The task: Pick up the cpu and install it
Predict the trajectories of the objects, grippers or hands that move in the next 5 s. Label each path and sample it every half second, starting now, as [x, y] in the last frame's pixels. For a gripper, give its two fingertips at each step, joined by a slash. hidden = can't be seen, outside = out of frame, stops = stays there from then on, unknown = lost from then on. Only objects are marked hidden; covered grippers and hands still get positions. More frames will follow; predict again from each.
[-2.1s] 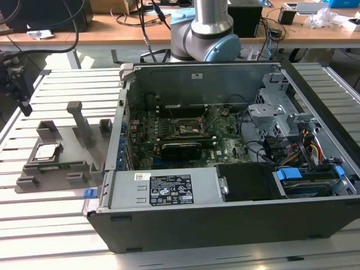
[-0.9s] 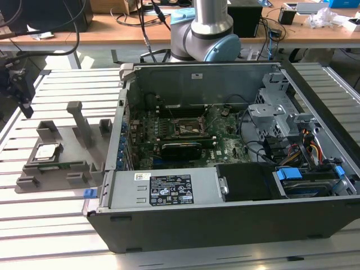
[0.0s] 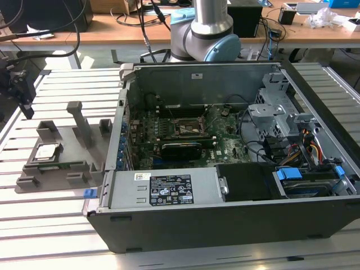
gripper: [32, 116]/[4, 118] [32, 116]/[5, 119] [32, 117]/[5, 120] [33, 118]/[6, 120] [33, 118]/[6, 121] [34, 119]/[7, 122] [34, 120]/[7, 122] [35, 121]/[8, 123] stops

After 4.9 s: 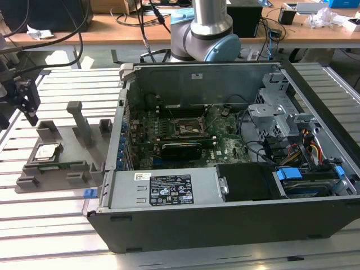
gripper: [36, 122]/[9, 125] [36, 123]/[10, 126] [37, 124]/[10, 126] [37, 124]/[11, 127] [37, 125]/[11, 127] [38, 126]/[12, 128] [38, 126]/[12, 129] stops

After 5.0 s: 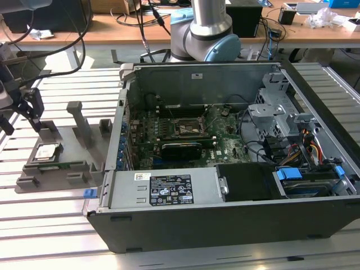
gripper: [40, 129]/[14, 131] [40, 130]/[15, 132] [41, 131]/[16, 134] [43, 133]/[18, 135] [47, 134]/[22, 136] [49, 135]/[24, 137] [51, 136]/[26, 139] [52, 138]/[28, 141] [54, 141]/[30, 143] [55, 142]/[31, 145] [57, 144]/[33, 147]

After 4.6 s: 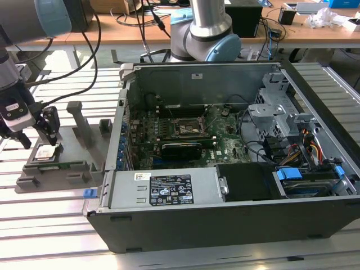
gripper: [55, 143]/[31, 145] [57, 145]/[34, 147] [59, 147]/[35, 150] [58, 148]/[35, 150] [58, 149]/[35, 151] [59, 150]/[36, 152] [59, 150]/[36, 152] [57, 151]/[39, 153] [57, 151]/[39, 153] [56, 149]/[38, 151] [54, 146]/[36, 148]

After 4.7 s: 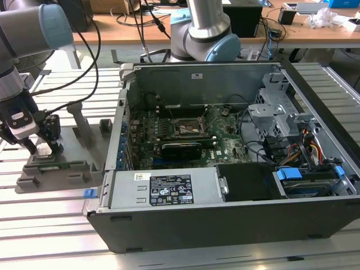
square silver CPU chip: [44, 149] [43, 147] [42, 144] [40, 142] [39, 140] [38, 139] [37, 139] [37, 138] [36, 137] stops
gripper: [56, 148]/[37, 150] [54, 145]/[35, 147] [54, 143]/[35, 145] [53, 141]/[34, 143] [52, 139]/[33, 141] [51, 138]/[32, 140] [51, 137]/[32, 139] [50, 137]/[31, 139] [50, 136]/[31, 138] stops

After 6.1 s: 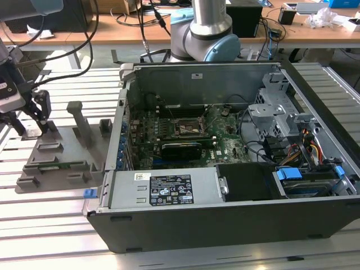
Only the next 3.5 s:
square silver CPU chip: [32, 132] [31, 130] [30, 129] [29, 127] [28, 126] [27, 124] [25, 122] [24, 120]
gripper: [46, 130]/[27, 132] [45, 128]/[25, 130] [44, 127]/[24, 129] [43, 125]/[23, 127] [42, 123]/[22, 126] [41, 122]/[21, 124] [40, 120]/[19, 122] [38, 117]/[17, 119]

